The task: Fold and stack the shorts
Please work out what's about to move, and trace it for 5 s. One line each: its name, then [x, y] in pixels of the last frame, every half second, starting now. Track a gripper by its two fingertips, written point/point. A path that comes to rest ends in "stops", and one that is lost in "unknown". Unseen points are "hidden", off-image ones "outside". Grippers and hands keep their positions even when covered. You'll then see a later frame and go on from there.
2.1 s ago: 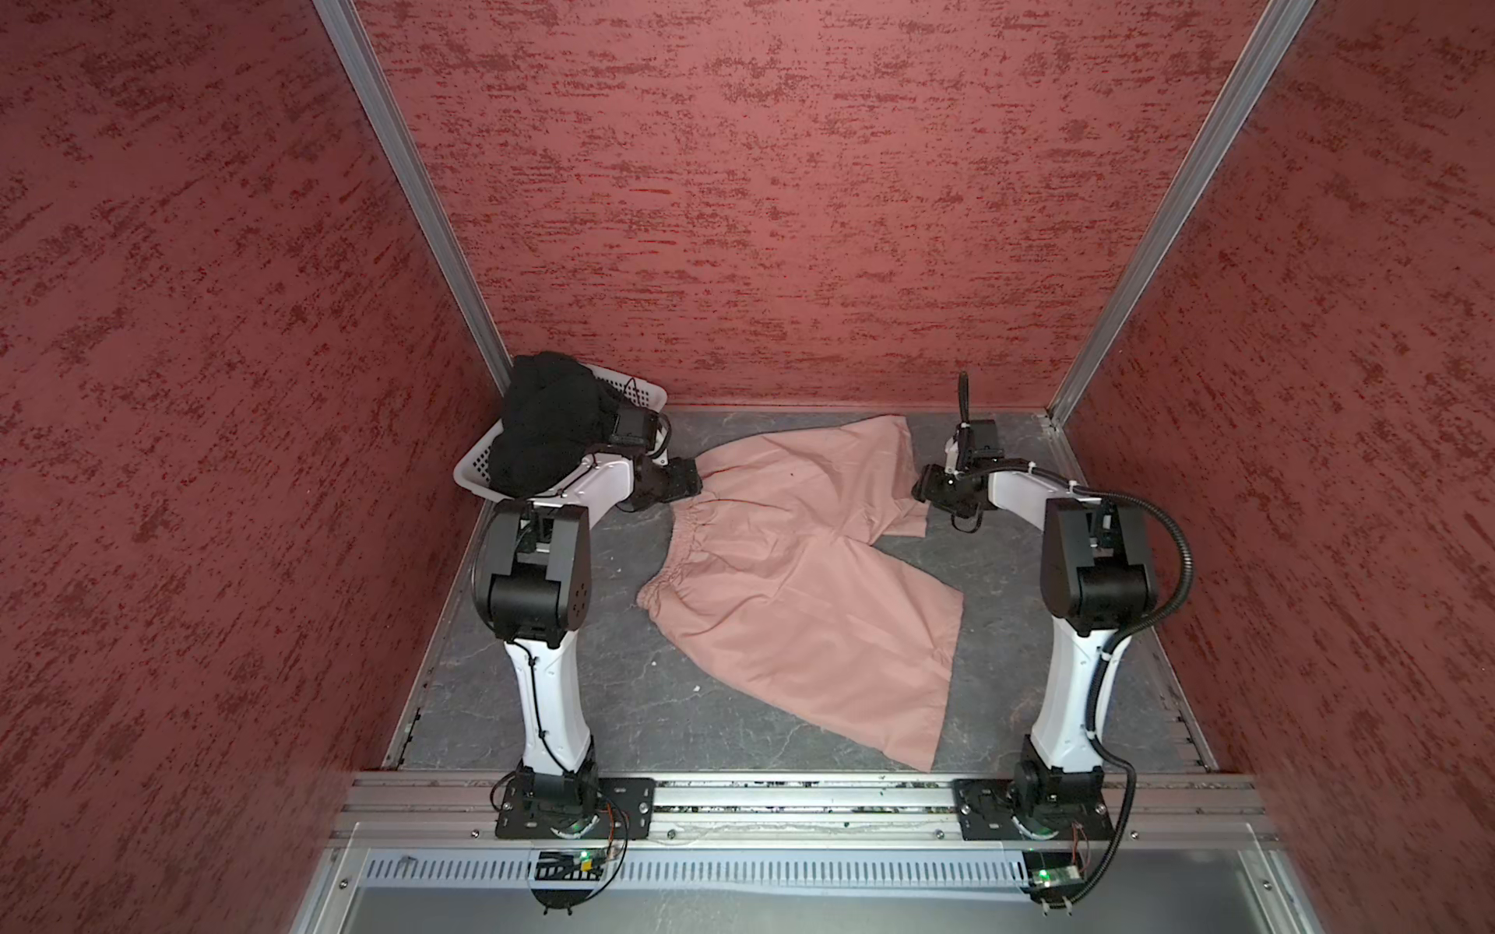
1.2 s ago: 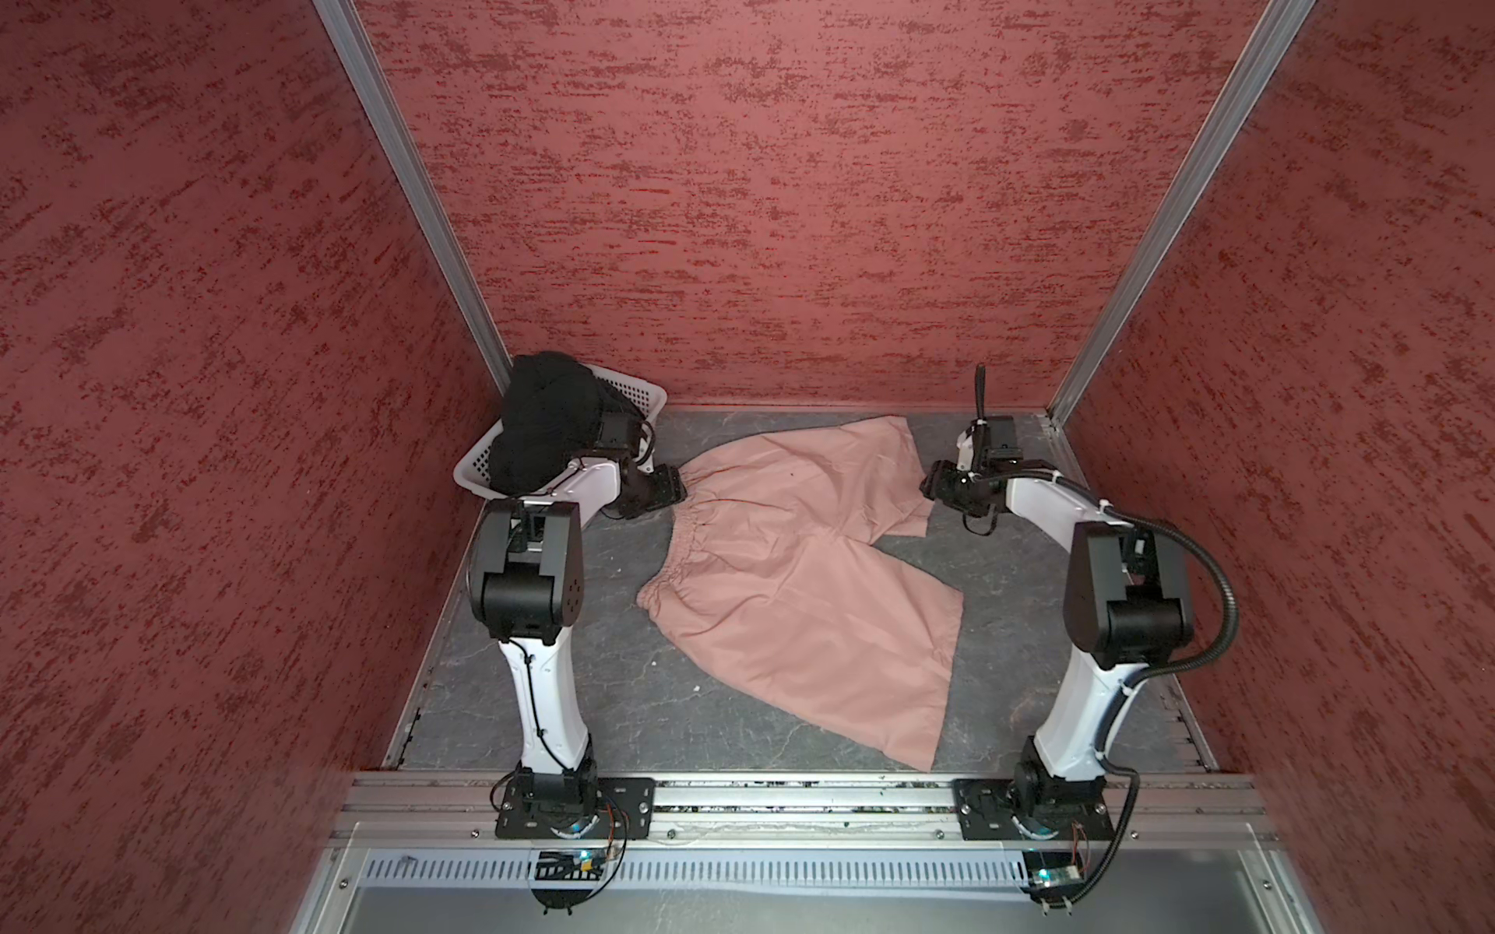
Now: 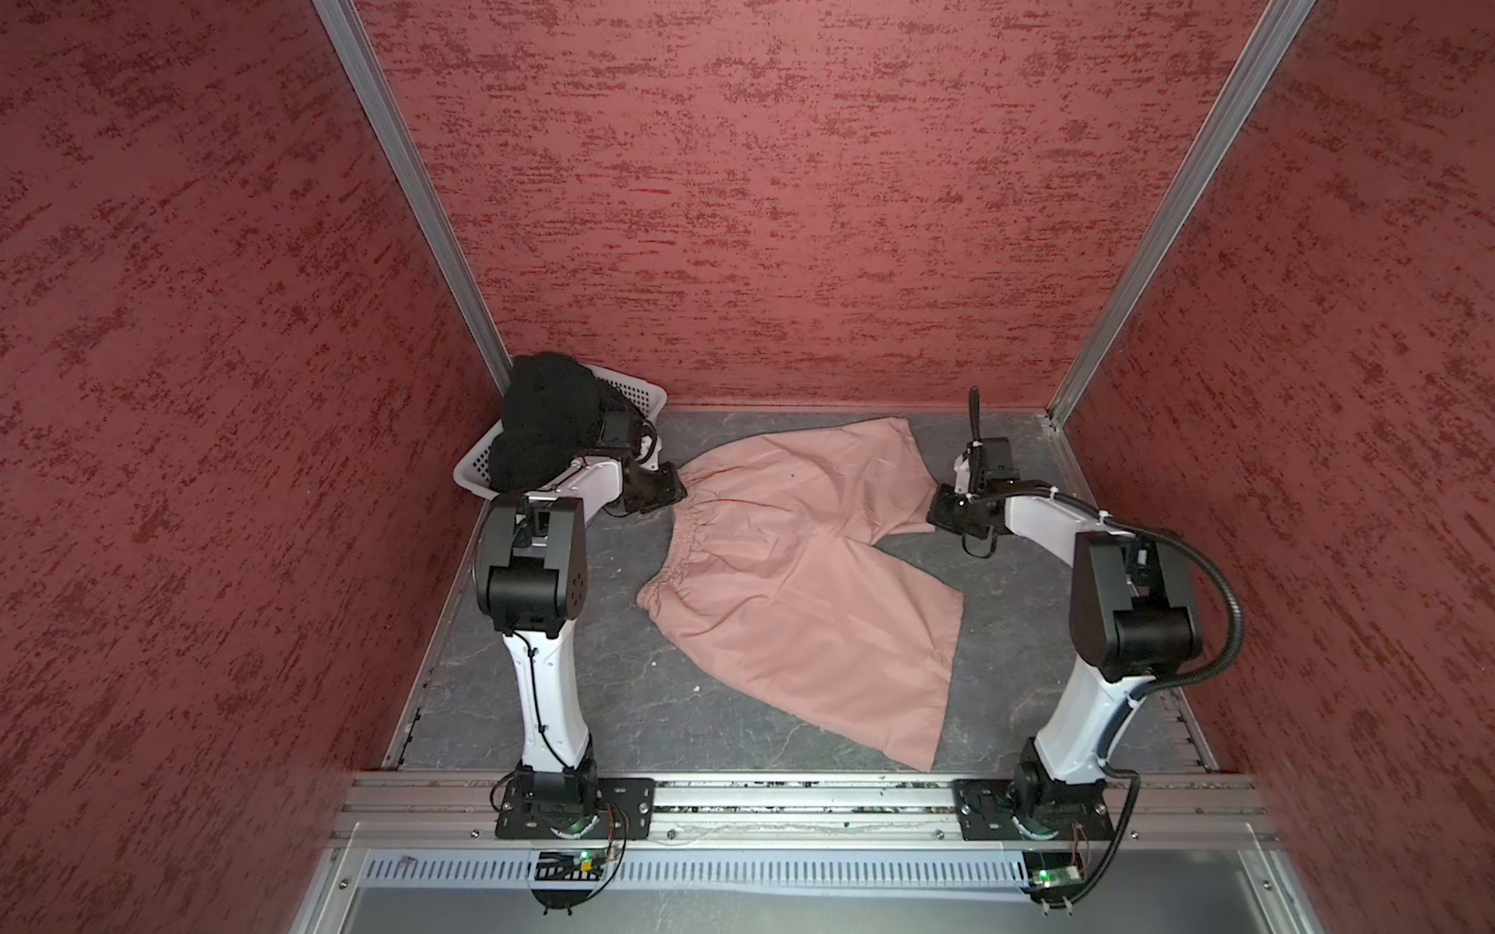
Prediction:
robot's left gripper: [669, 498]/[685, 493] [662, 500]/[679, 493] [635, 497]/[679, 479] [612, 576]/[661, 551] [613, 590]/[662, 564] [611, 591]/[658, 564] [613, 600]/[659, 572] [624, 631]/[668, 599] [642, 625]/[678, 597] [659, 613]/[670, 604] [658, 576]/[659, 575]
robot's right gripper: [935, 516]/[936, 516] [946, 539]/[967, 547] [896, 522]/[927, 524] [829, 699]/[857, 674] [856, 762]/[881, 729] [866, 758]/[893, 727] [885, 746]/[890, 741] [889, 738]/[889, 738] [886, 735]/[886, 735] [883, 731]/[884, 731] [868, 736]/[868, 736]

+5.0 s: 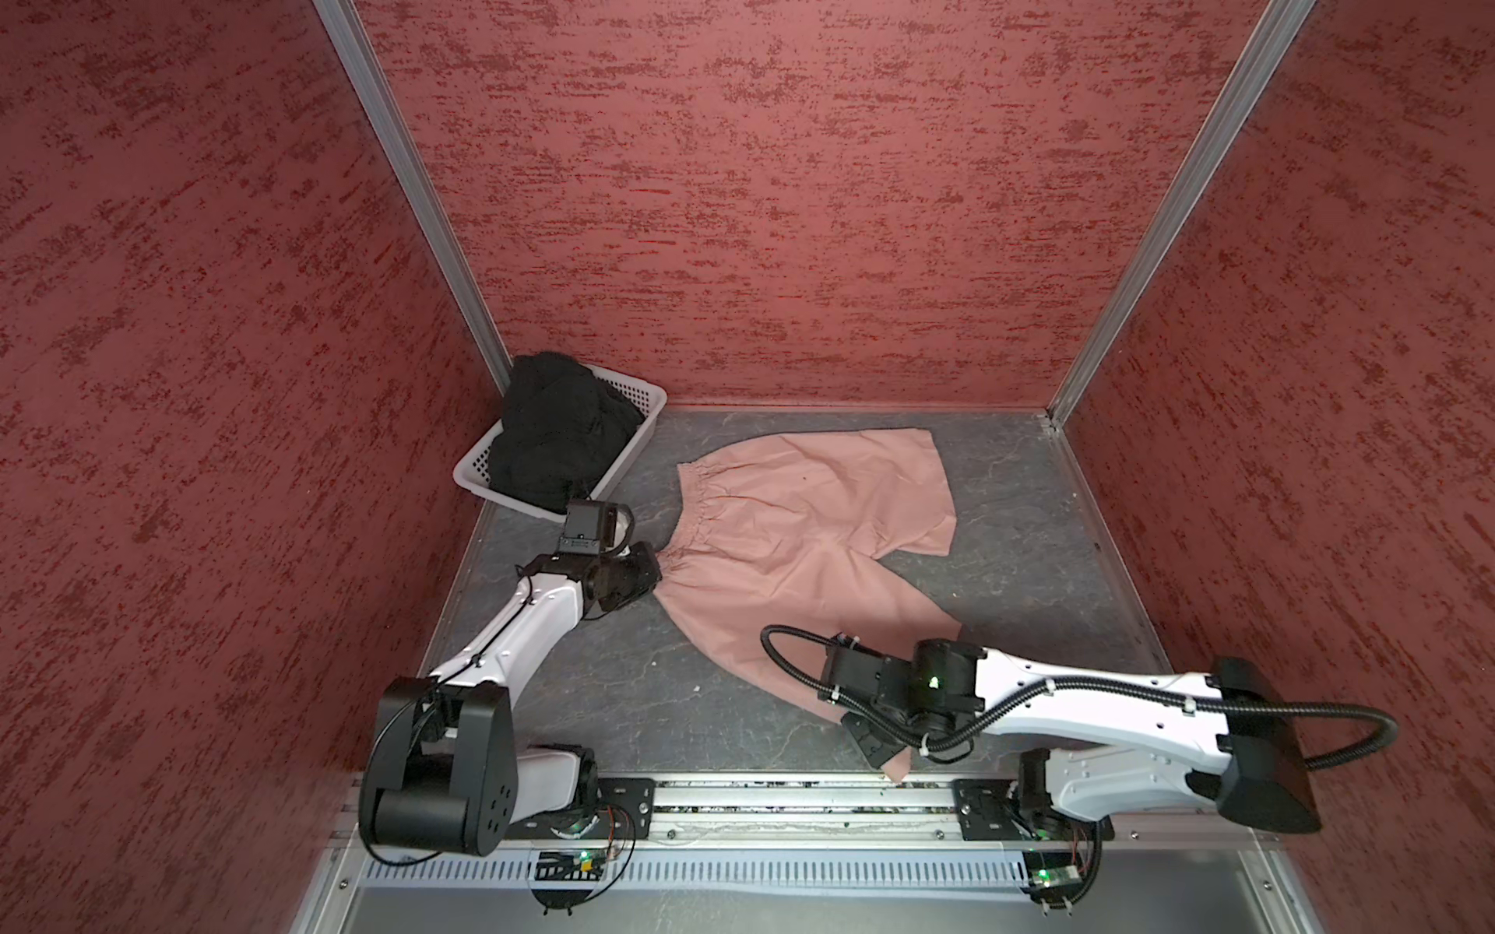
pink shorts: [818, 574] [803, 578] [795, 573] [792, 558] [798, 540] [802, 534] [805, 535] [802, 536] stops
robot's left gripper: [658, 576]/[659, 575] [629, 573]/[631, 572] [614, 571]/[615, 571] [615, 557]/[617, 557] [630, 518]/[631, 517] [624, 515]/[625, 514] [626, 542]/[627, 542] [629, 556]/[630, 555] [619, 543]/[621, 543] [625, 505]/[627, 504] [640, 494]/[641, 494]
robot's right gripper: [868, 736]/[868, 736] [872, 694]/[872, 694] [901, 672]/[901, 671] [899, 587]/[899, 587] [904, 508]/[904, 508] [907, 520]/[907, 520] [927, 541]/[927, 541] [937, 525]/[937, 525] [901, 484]/[901, 484] [884, 456]/[884, 456] [881, 455]/[881, 455]

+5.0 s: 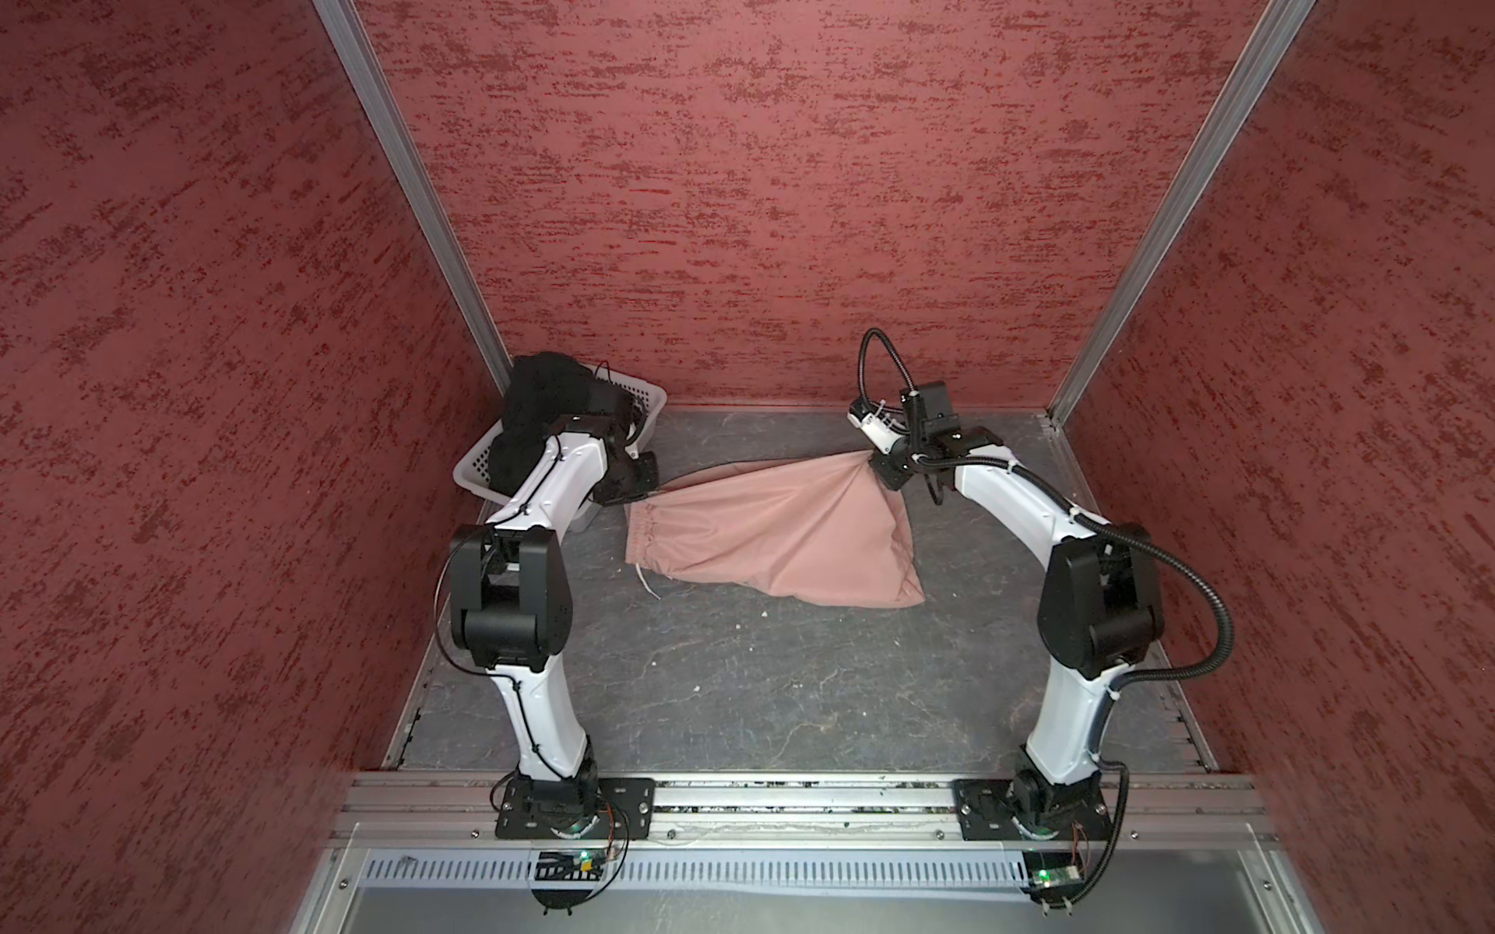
pink shorts: [792, 530] [792, 507] [792, 504] [790, 499] [790, 497] [790, 497] [793, 503] [797, 507] [797, 507] [797, 507] [824, 526]
robot's left gripper: [640, 494]/[641, 494] [644, 477]/[645, 477] [632, 480]/[653, 477] [607, 470]/[660, 461] [649, 510]/[701, 499] [649, 525]/[701, 512] [635, 522]/[688, 507] [640, 530]/[691, 514] [628, 521]/[678, 504] [621, 540]/[670, 522] [621, 538]/[670, 520]
robot's right gripper: [881, 455]/[881, 455] [881, 429]/[881, 429] [877, 428]/[878, 428] [878, 408]/[910, 393] [915, 499]/[957, 499] [900, 520]/[937, 525] [921, 536]/[921, 536] [971, 565]/[976, 567] [906, 559]/[940, 568] [903, 544]/[925, 550] [936, 580]/[936, 580]

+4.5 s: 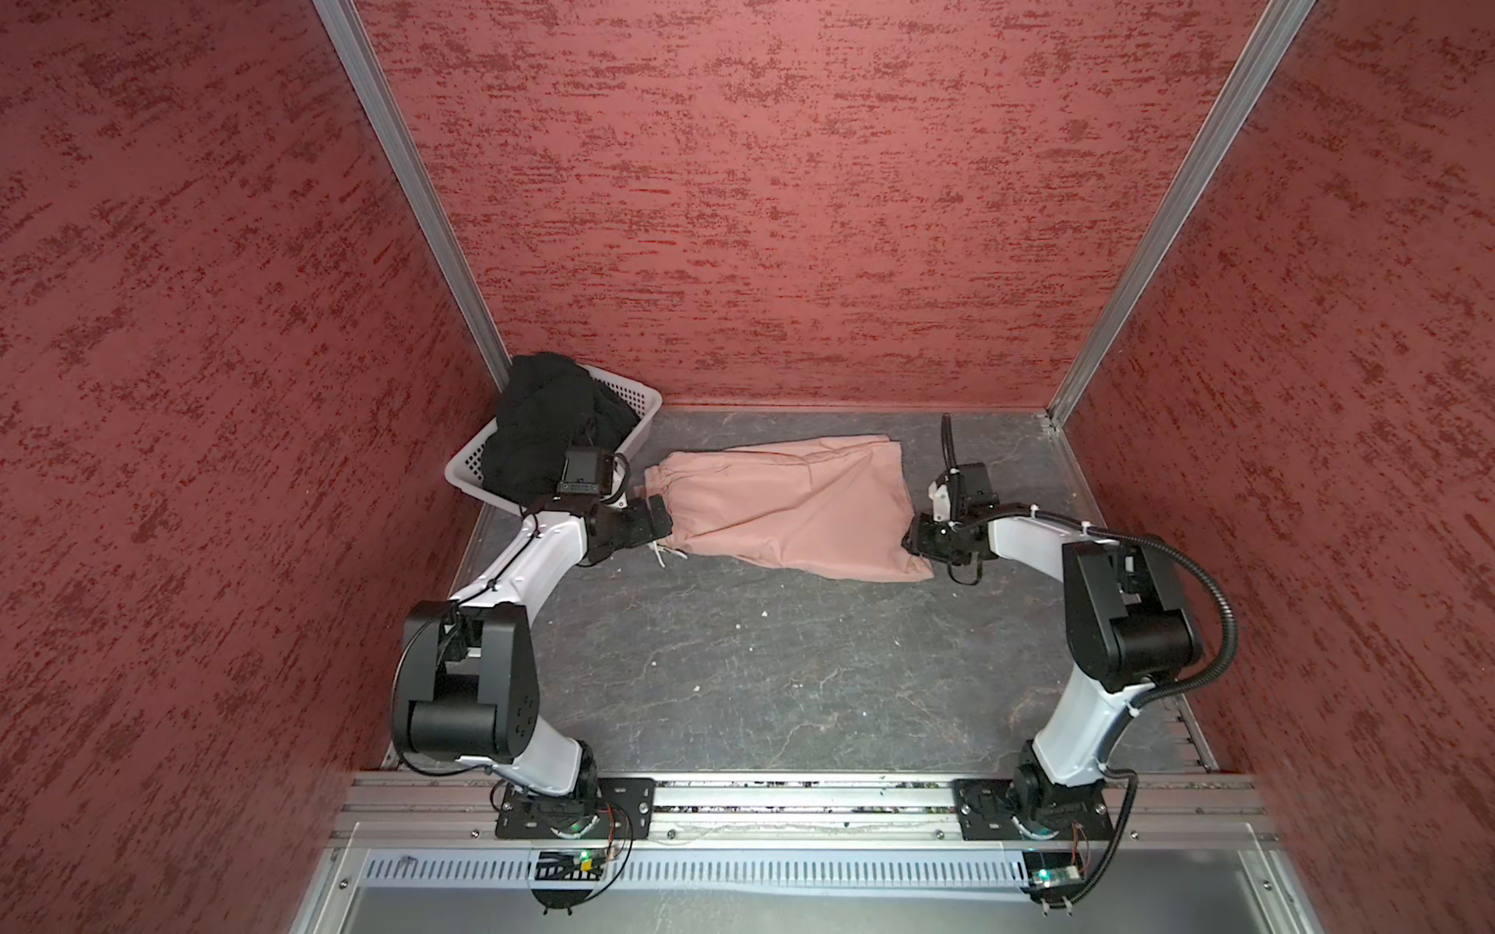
pink shorts: [797, 507] [824, 526] [846, 542] [846, 542] [846, 542] [843, 543] [836, 543] stops
robot's left gripper: [621, 540]/[670, 522] [621, 538]/[670, 520] [665, 490]/[703, 478] [691, 489]/[721, 482] [707, 490]/[711, 489] [701, 477]/[701, 476] [689, 491]/[690, 491] [689, 493]/[690, 493] [680, 494]/[681, 494] [666, 504]/[667, 503] [639, 502]/[686, 490]
robot's right gripper: [903, 544]/[925, 550] [936, 580]/[936, 580] [952, 589]/[982, 601] [959, 533]/[989, 544] [948, 514]/[972, 523] [959, 494]/[959, 494] [955, 492]/[975, 500] [943, 502]/[946, 503] [952, 484]/[952, 484] [951, 459]/[955, 460] [943, 465]/[968, 473]

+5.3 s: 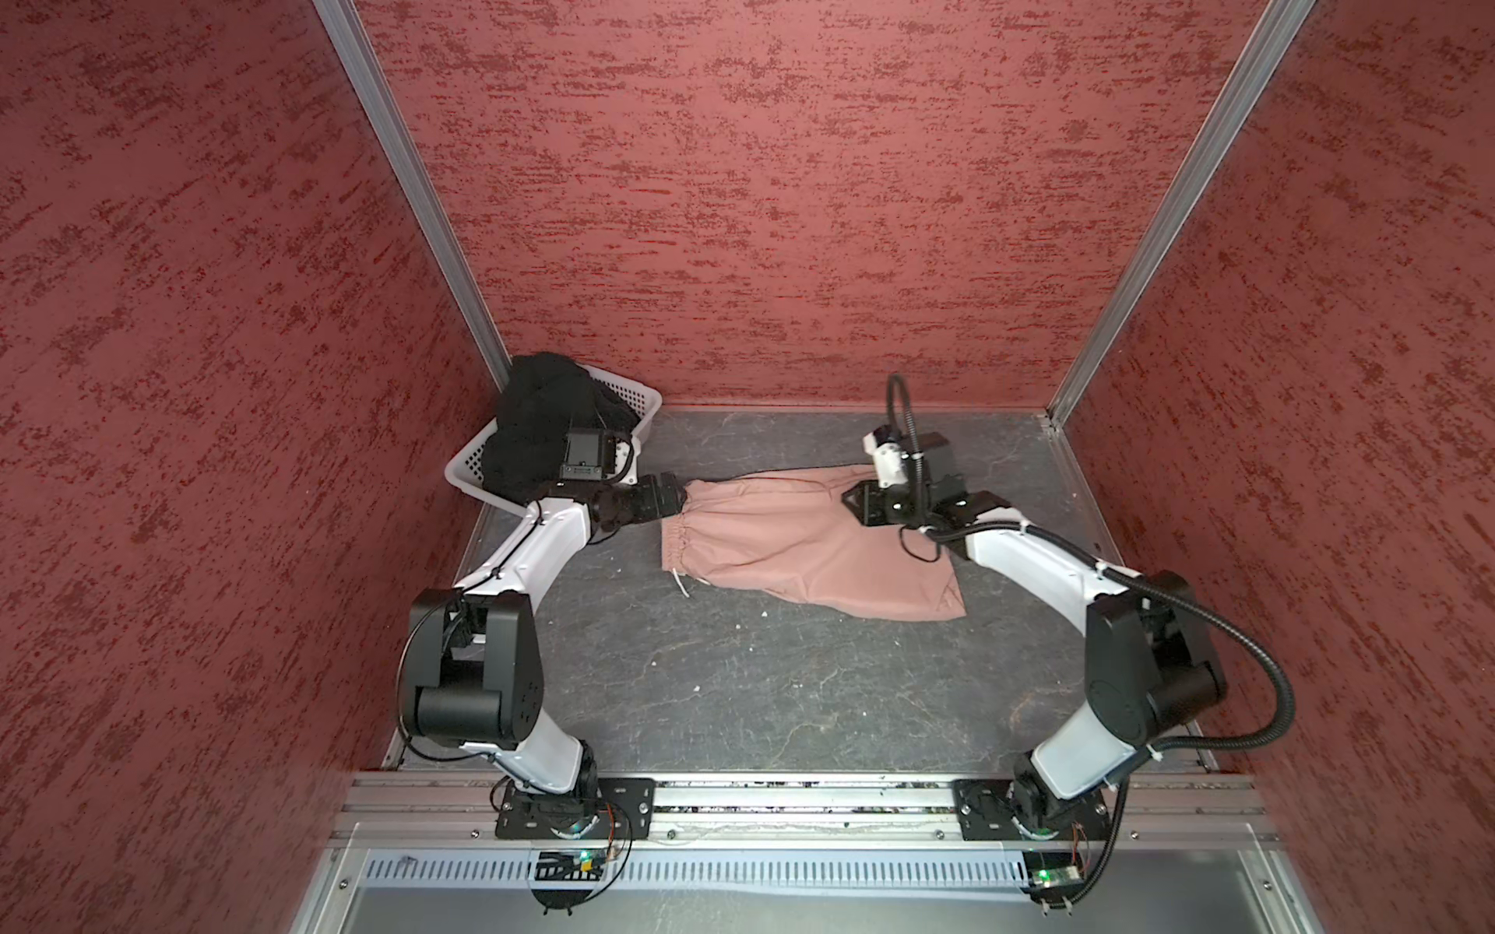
robot's left gripper: [636, 509]/[684, 496] [644, 554]/[686, 534] [656, 560]/[692, 537] [579, 532]/[623, 502] [556, 569]/[600, 534] [557, 575]/[602, 539] [558, 575]/[603, 540] [591, 590]/[629, 555] [650, 581]/[678, 547] [674, 562]/[702, 530] [680, 552]/[704, 527]
robot's right gripper: [844, 497]/[855, 497] [787, 552]/[787, 552] [799, 570]/[806, 570] [723, 587]/[754, 550] [678, 601]/[700, 555] [673, 592]/[692, 548] [690, 569]/[695, 557] [701, 550]/[703, 548] [703, 566]/[704, 565] stops

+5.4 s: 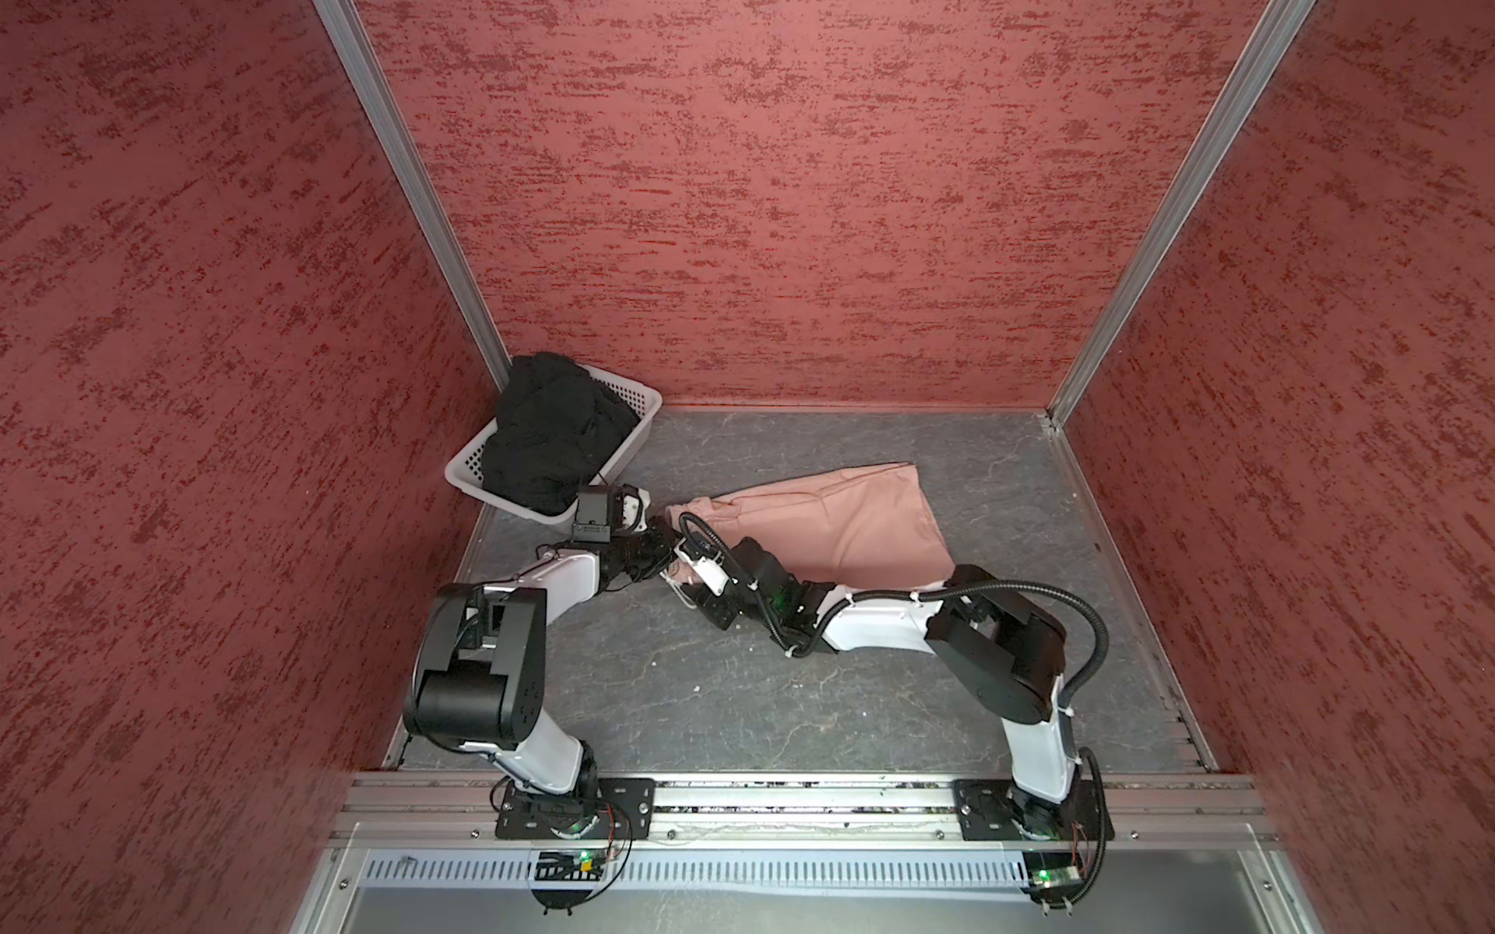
pink shorts: [818, 539] [792, 565] [786, 576] [780, 588] [790, 595] [833, 614] [852, 621] [813, 610] [786, 608] stops
robot's left gripper: [687, 546]/[692, 542] [667, 550]/[673, 547] [636, 541]/[644, 539] [673, 537]/[681, 537] [740, 527]/[748, 528] [815, 546]/[823, 548] [856, 560]/[864, 562] [749, 505]/[757, 506] [744, 523]/[752, 525] [805, 551]/[813, 554] [816, 549]/[876, 570]
robot's right gripper: [684, 590]/[701, 567] [736, 541]/[737, 541] [715, 593]/[723, 590] [781, 550]/[799, 548] [861, 581]/[867, 582] [878, 584]/[886, 587] [869, 584]/[876, 587] [831, 577]/[837, 580] [830, 565]/[839, 567] [853, 578]/[857, 580] [880, 561]/[895, 568]

